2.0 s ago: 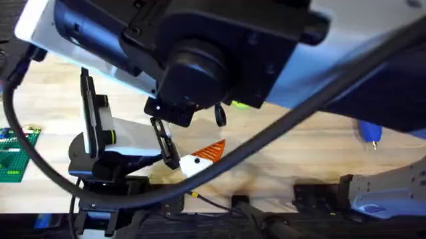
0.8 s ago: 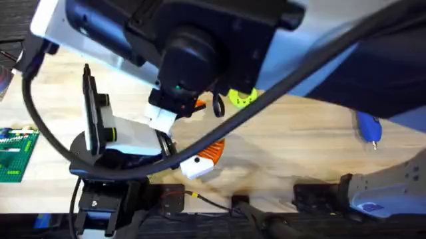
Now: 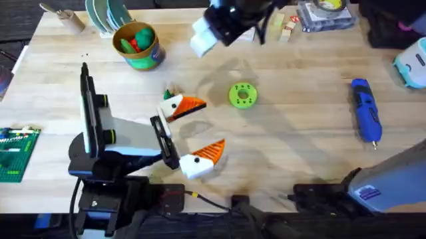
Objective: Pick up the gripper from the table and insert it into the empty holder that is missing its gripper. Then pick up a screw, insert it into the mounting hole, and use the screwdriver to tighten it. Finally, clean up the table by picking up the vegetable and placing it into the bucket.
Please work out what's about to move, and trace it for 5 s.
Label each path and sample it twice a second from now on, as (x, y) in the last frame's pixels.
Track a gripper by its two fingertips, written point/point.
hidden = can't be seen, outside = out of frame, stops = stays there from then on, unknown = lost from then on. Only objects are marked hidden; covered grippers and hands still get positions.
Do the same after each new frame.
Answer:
left gripper: (206, 104)/(225, 139) (215, 119)/(216, 121) stops
right gripper: (198, 41)/(214, 3) outside (371, 20)/(423, 3) (396, 58)/(425, 58) (388, 64)/(425, 68) (379, 70)/(425, 77) (377, 69)/(425, 74) (355, 93)/(401, 95) (349, 98)/(390, 98) (343, 103)/(378, 102) (352, 101)/(377, 101)

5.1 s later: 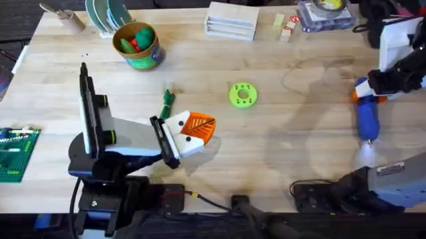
blue electric screwdriver: (367, 110) (367, 111) (379, 83) (357, 29) (258, 8) (208, 23) (170, 48) (167, 50) (165, 53) (174, 42) (216, 7)
right gripper: (354, 100)/(377, 101) (354, 100)/(377, 101) (369, 70)/(391, 73) (351, 12)/(374, 17) outside (194, 2)/(212, 0) (146, 37)/(166, 19) (144, 44)/(163, 25) (142, 52)/(160, 31) (153, 41)/(171, 24) (217, 10)/(230, 7)

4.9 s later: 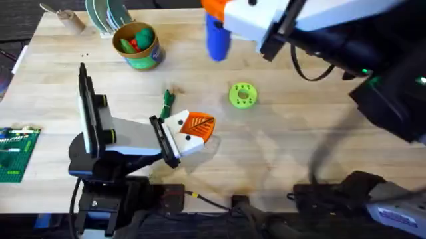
blue electric screwdriver: (216, 7) hidden hidden hidden hidden (284, 65) stops
left gripper: (214, 118)/(215, 119) (214, 118)/(215, 119) (214, 118)/(215, 119) (213, 116)/(216, 121) (211, 113)/(218, 125) (212, 114)/(217, 123) (202, 100)/(223, 133) (175, 87)/(208, 112) (118, 65)/(170, 82) (108, 65)/(159, 82) (119, 78)/(165, 91)
right gripper: (201, 0)/(216, 0) (280, 50)/(283, 36) (275, 75)/(276, 55) (268, 85)/(273, 46) (262, 77)/(276, 41) (249, 48)/(276, 25) (233, 50)/(262, 31) stops

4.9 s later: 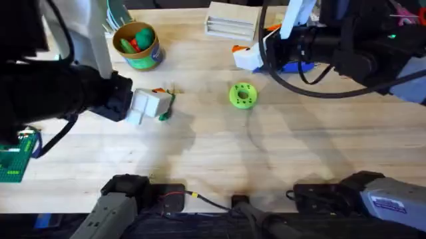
green toy vegetable bundle: (167, 105) (167, 105) (167, 105) (167, 105) (167, 105) (167, 105) (167, 106) (167, 107) (165, 96) (154, 51) (127, 23)
left gripper: (116, 75)/(164, 89) (130, 92)/(172, 101) (137, 102)/(178, 106) (144, 106)/(183, 108) (148, 104)/(186, 104) (150, 106)/(186, 106) (155, 107)/(181, 108) (160, 108)/(174, 108) (161, 97)/(170, 98) (150, 51)/(160, 52) (122, 21)/(132, 22)

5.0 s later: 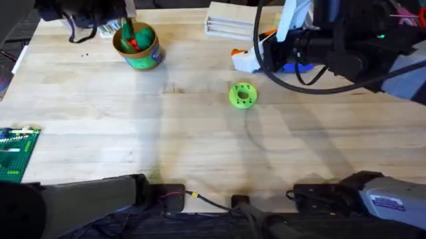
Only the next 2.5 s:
green toy vegetable bundle: (127, 23) (129, 27) (130, 34) (130, 40) hidden hidden
left gripper: (122, 21)/(132, 22) (123, 26)/(134, 24) (118, 32)/(138, 23) (113, 35)/(149, 21) (124, 29)/(162, 28) (134, 24)/(176, 34)
right gripper: (231, 52)/(260, 35) (231, 52)/(260, 35) (231, 52)/(260, 35) (233, 49)/(260, 30) (238, 42)/(260, 18) (243, 35)/(261, 5)

